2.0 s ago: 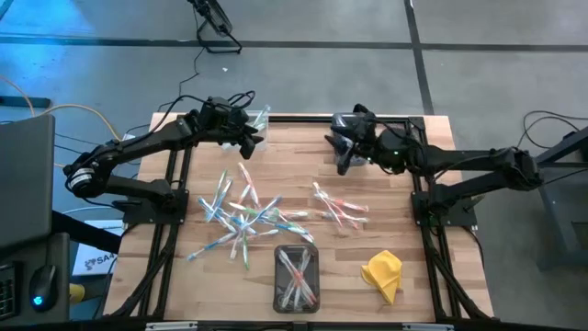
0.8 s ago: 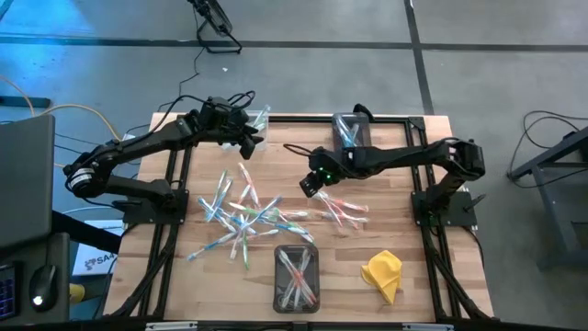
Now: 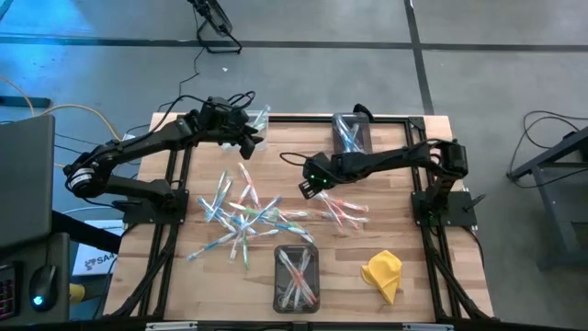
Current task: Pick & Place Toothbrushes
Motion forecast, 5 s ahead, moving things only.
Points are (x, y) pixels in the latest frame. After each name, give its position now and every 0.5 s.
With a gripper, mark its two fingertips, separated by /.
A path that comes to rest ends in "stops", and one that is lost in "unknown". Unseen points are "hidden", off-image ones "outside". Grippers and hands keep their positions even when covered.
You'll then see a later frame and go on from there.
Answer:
wrapped red toothbrush: (328, 205) (328, 205) (329, 202) (329, 200) (328, 202) (319, 223) (310, 244) (302, 264) (301, 277) stops
robot's right gripper: (312, 184)/(319, 181) (312, 187)/(318, 184) (312, 187)/(316, 185) (314, 185)/(315, 185) (307, 171)/(308, 171) (286, 175)/(287, 175) (287, 194)/(287, 194) (283, 230)/(283, 229) (282, 251)/(283, 250) (282, 257)/(283, 254) (279, 261)/(282, 256)

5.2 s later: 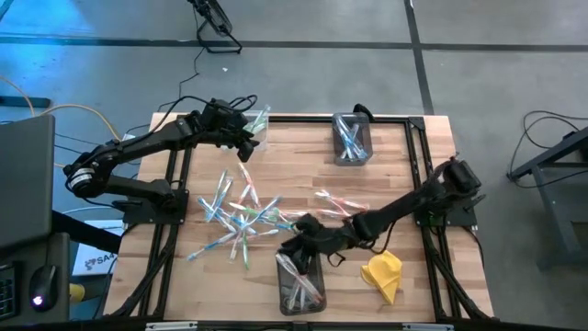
wrapped red toothbrush: (342, 201) hidden (342, 201) (342, 201) (342, 201) (342, 201) (342, 201) (342, 201) (341, 198) (339, 193) (333, 170)
robot's right gripper: (280, 250)/(282, 246) (305, 218)/(306, 216) (341, 200)/(342, 200) (348, 196)/(348, 195) (346, 197)/(346, 196) (346, 201)/(348, 194) (347, 204)/(350, 195) (347, 206)/(350, 197) (347, 203)/(349, 198) (347, 200)/(347, 199) (340, 179)/(340, 179)

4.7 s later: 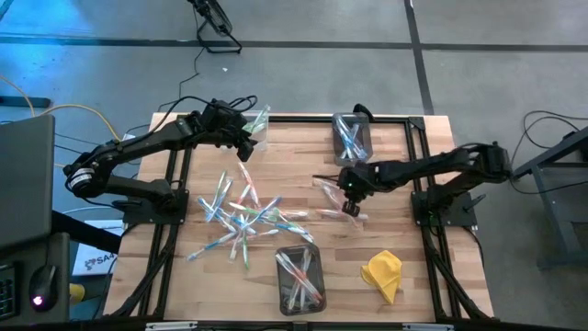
wrapped red toothbrush: (338, 190) (330, 157) (319, 140) (306, 138) (300, 151) (300, 163) (301, 167) stops
robot's left gripper: (251, 135)/(257, 142) (252, 134)/(258, 140) (274, 122)/(275, 130) (285, 133)/(283, 145) (293, 144)/(291, 156) (293, 148)/(291, 159) (300, 160)/(297, 171) (301, 155)/(298, 166) (300, 156)/(298, 167) (305, 154)/(303, 165) (310, 154)/(307, 165)
robot's right gripper: (344, 194)/(345, 193) (333, 167)/(333, 166) (319, 149)/(320, 148) (303, 151)/(304, 150) (299, 163)/(299, 162) (299, 175)/(299, 175) (300, 179)/(300, 179) stops

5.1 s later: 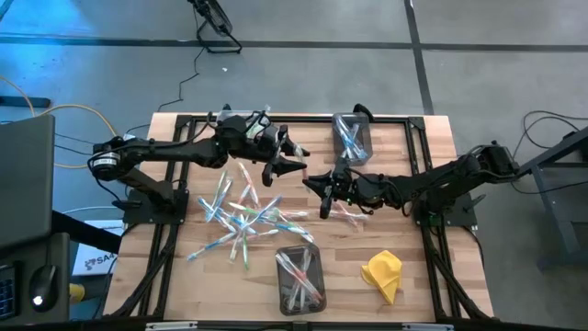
wrapped red toothbrush: (304, 168) (304, 169) (303, 169) (302, 171) (300, 172) (296, 170) (292, 168) (290, 171) (292, 170) (290, 179) (289, 209)
robot's left gripper: (310, 155)/(307, 165) (309, 157)/(308, 164) (309, 159)/(309, 160) (308, 162)/(308, 162) (307, 164)/(307, 164) (302, 159)/(302, 159) (299, 160)/(299, 161) (298, 163)/(298, 164) (300, 157)/(300, 157) (299, 164)/(299, 164) (298, 203)/(298, 203)
robot's right gripper: (303, 180)/(303, 179) (303, 180)/(303, 179) (303, 180)/(303, 179) (302, 182)/(304, 176) (303, 183)/(308, 172) (329, 175)/(335, 168) (346, 158)/(353, 154) (349, 155)/(357, 150) (350, 157)/(357, 150) (352, 164)/(360, 155) (353, 166)/(361, 157)

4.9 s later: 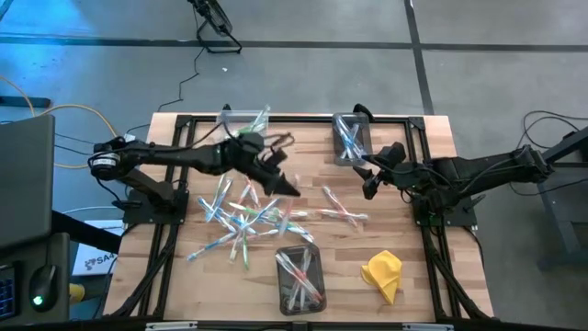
wrapped red toothbrush: (288, 206) (290, 223) (289, 238) (290, 255) (296, 269) (299, 277) stops
robot's left gripper: (300, 195)/(300, 195) (299, 211)/(299, 211) (296, 221)/(296, 221) (299, 238)/(300, 238) (305, 250)/(306, 250) (301, 258)/(302, 262) (301, 256)/(303, 265) (305, 235)/(306, 245) (308, 201)/(310, 210) (309, 191)/(311, 199) (309, 191)/(311, 199)
robot's right gripper: (353, 167)/(361, 158) (356, 157)/(365, 148) (356, 155)/(365, 147) (352, 160)/(360, 151) (352, 160)/(360, 152) (351, 163)/(358, 155) (352, 173)/(358, 163) (354, 185)/(359, 176) (359, 195)/(363, 185) (362, 211)/(364, 199) (359, 217)/(361, 205)

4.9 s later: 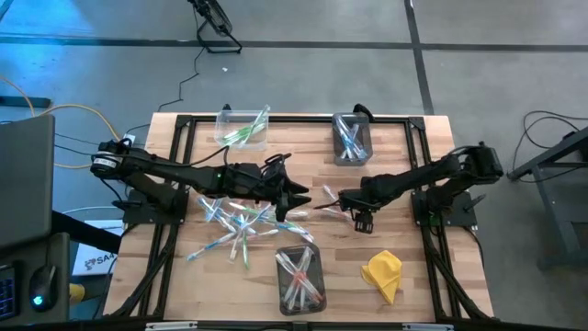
wrapped red toothbrush: (343, 214) (342, 214) (342, 214) (342, 214) (342, 214) (342, 207) (342, 194) (342, 182) (338, 158) (327, 188) (321, 188)
robot's left gripper: (309, 191)/(311, 199) (308, 192)/(311, 200) (308, 191)/(311, 200) (308, 191)/(311, 200) (307, 192)/(310, 200) (307, 192)/(310, 200) (308, 197)/(310, 205) (311, 194)/(312, 203) (315, 184)/(314, 197) (314, 171)/(313, 183) (314, 172)/(313, 184)
robot's right gripper: (360, 216)/(362, 205) (361, 214)/(363, 202) (358, 218)/(360, 207) (354, 218)/(357, 206) (355, 219)/(358, 208) (356, 214)/(357, 211) (361, 212)/(361, 212) (351, 198)/(351, 198) (333, 183)/(333, 183) (325, 202)/(325, 202) (319, 201)/(319, 200)

